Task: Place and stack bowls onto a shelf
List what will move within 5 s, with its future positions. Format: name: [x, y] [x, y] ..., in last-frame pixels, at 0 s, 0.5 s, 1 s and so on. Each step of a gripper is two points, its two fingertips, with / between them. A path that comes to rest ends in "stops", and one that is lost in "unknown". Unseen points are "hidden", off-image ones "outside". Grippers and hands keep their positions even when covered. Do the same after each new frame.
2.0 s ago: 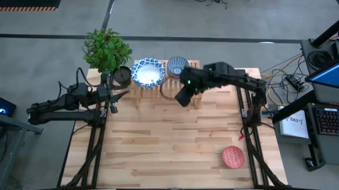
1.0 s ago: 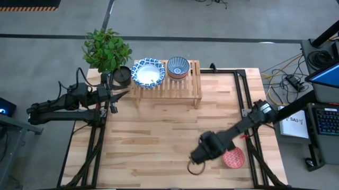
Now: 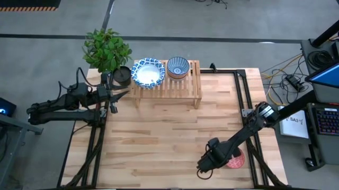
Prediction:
red patterned bowl: [234, 157] [234, 157] [230, 154] [212, 119] [194, 83] [180, 55] [181, 56] [181, 60] [180, 63] [179, 66] [179, 66]
robot's right gripper: [220, 160]/[224, 159] [220, 159]/[223, 158] [220, 159]/[220, 159] [185, 156]/[185, 156] [163, 113]/[163, 113] [177, 69]/[177, 69] [181, 68]/[181, 68] [182, 72]/[182, 72] [181, 73]/[181, 69] [180, 71]/[180, 67] [179, 74]/[179, 69]

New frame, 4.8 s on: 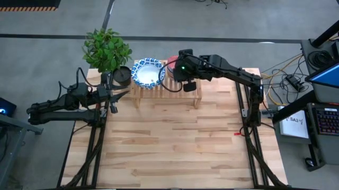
robot's left gripper: [129, 87]/[130, 90] [129, 88]/[130, 91] [129, 88]/[130, 91] [130, 91]/[131, 94] [134, 96]/[134, 98] [133, 98]/[134, 101] [136, 103]/[136, 105] [136, 108]/[136, 110] [137, 111]/[137, 113] [137, 104]/[137, 106] [137, 104]/[138, 106]
robot's right gripper: [179, 72]/[179, 68] [180, 79]/[181, 75] [183, 90]/[183, 88] [191, 94]/[191, 92] [203, 93]/[203, 91] [207, 96]/[207, 95] [210, 101]/[210, 99] [216, 99]/[216, 98] [219, 104]/[219, 102] [215, 105]/[215, 103] [214, 104]/[214, 103]

